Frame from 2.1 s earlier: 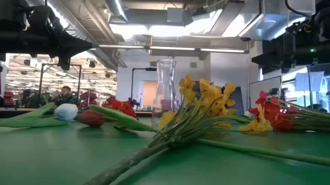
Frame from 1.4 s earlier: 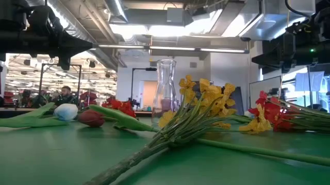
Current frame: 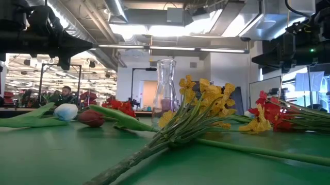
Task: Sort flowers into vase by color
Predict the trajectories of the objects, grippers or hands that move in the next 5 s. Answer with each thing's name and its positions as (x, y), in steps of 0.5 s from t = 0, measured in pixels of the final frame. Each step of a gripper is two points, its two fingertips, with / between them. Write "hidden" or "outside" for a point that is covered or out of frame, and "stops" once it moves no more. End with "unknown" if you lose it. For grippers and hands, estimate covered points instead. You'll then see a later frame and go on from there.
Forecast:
robot's right gripper: (252, 62)/(252, 62) (252, 62)/(252, 63) (252, 62)/(252, 62) (252, 62)/(252, 62) (252, 62)/(252, 62) (252, 62)/(252, 62) (252, 62)/(252, 62) (256, 40)/(256, 40) (253, 41)/(253, 41) (246, 52)/(246, 53) (255, 76)/(256, 76)

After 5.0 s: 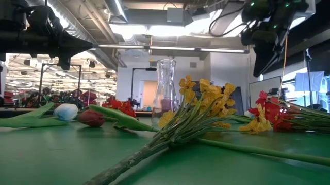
dark red tulip: (244, 119) (244, 119) (244, 119) (244, 119) (240, 112) (211, 66) (182, 29) (172, 38) (166, 49) (160, 60) (152, 67)
robot's right gripper: (255, 76)/(256, 76) (248, 98)/(249, 99) (256, 119)/(256, 119) (262, 127)/(262, 126) (254, 119)/(254, 119) (201, 67)/(201, 67) (175, 20)/(175, 20) (171, 41)/(171, 41) (163, 51)/(163, 51) (159, 64)/(160, 64) (162, 73)/(163, 76)

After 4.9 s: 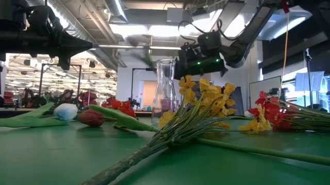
dark red tulip: (151, 65) (156, 75) (147, 73) stops
red flower bunch: (109, 109) (109, 109) (109, 109) (109, 109) (109, 109) (109, 110) (108, 110) (107, 110) (109, 91) (127, 25) hidden
robot's left gripper: (92, 46)/(92, 46) (92, 46)/(92, 46) (92, 46)/(92, 46) (82, 1)/(82, 1) (98, 48)/(98, 48) (98, 87)/(98, 87) (90, 114)/(91, 112) (87, 123)/(89, 123) (100, 93)/(100, 93) (131, 12)/(131, 12) outside
robot's right gripper: (160, 72)/(162, 74) (172, 62)/(174, 65) (189, 39)/(189, 44) (199, 20)/(198, 26) (199, 20)/(198, 25) (200, 22)/(199, 27) (200, 22)/(199, 27) (200, 23)/(200, 28) (201, 24)/(201, 29) (194, 14)/(194, 21) outside

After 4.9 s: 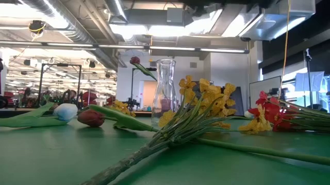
red flower bunch: hidden (158, 6) (159, 10) (171, 15) (179, 28) (175, 40) (171, 52) (172, 61) (178, 63) (191, 67) (195, 65)
robot's left gripper: outside outside outside outside (133, 11)/(135, 6) (122, 50)/(126, 47) (122, 53)/(126, 50) (123, 52)/(127, 48) (123, 52)/(127, 49) (125, 47)/(129, 43) (124, 49)/(128, 46)
robot's right gripper: outside outside/(164, 7) (162, 5)/(162, 5) (170, 6)/(170, 6) (176, 38)/(177, 38) (169, 56)/(169, 56) (169, 69)/(169, 69) (170, 73)/(174, 74) (186, 64)/(190, 66) (225, 66)/(231, 66) (249, 88)/(259, 85)

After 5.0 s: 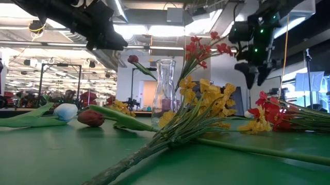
blue-white tulip: (263, 116) (263, 116) (263, 116) (263, 116) (263, 116) (263, 116) (263, 116) (263, 116) (260, 103) (255, 86) (238, 53)
robot's left gripper: (124, 49)/(128, 46) (122, 54)/(125, 51) (122, 54)/(125, 51) (122, 54)/(125, 51) (121, 55)/(125, 52) (119, 59)/(122, 57) (119, 59)/(122, 57) (119, 60)/(122, 57) (119, 60)/(122, 57) (119, 60)/(122, 57) (123, 55)/(125, 51)
robot's right gripper: (249, 88)/(259, 85) (260, 112)/(271, 110) (262, 114)/(271, 112) (260, 113)/(269, 111) (246, 111)/(257, 112) (247, 114)/(259, 114) (266, 110)/(281, 106) (271, 120)/(285, 117) (274, 125)/(278, 124) (264, 108)/(265, 108) (231, 38)/(231, 38)

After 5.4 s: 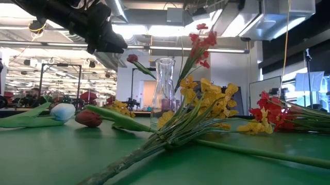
blue-white tulip: (209, 8) (169, 5) (163, 13) (163, 31) (166, 47) (178, 51) (181, 50) stops
yellow flower bunch: (111, 110) (111, 110) (111, 110) (111, 110) (111, 110) (111, 110) (111, 110) (111, 110) (107, 109) (101, 100) (89, 66)
robot's left gripper: (125, 51)/(127, 47) (126, 49)/(129, 43) (126, 48)/(129, 43) (126, 49)/(129, 43) (126, 49)/(129, 43) (124, 44)/(127, 38) (107, 56)/(111, 54) (96, 99)/(100, 100) (87, 119)/(92, 120) (82, 107)/(82, 107) (90, 57)/(90, 56)
robot's right gripper: outside outside outside (157, 1)/(157, 1) (164, 17)/(164, 22) (191, 12)/(191, 26) (219, 3)/(219, 16) (224, 8)/(223, 19) (225, 10)/(224, 20) (225, 11)/(224, 21) (222, 3)/(221, 14)

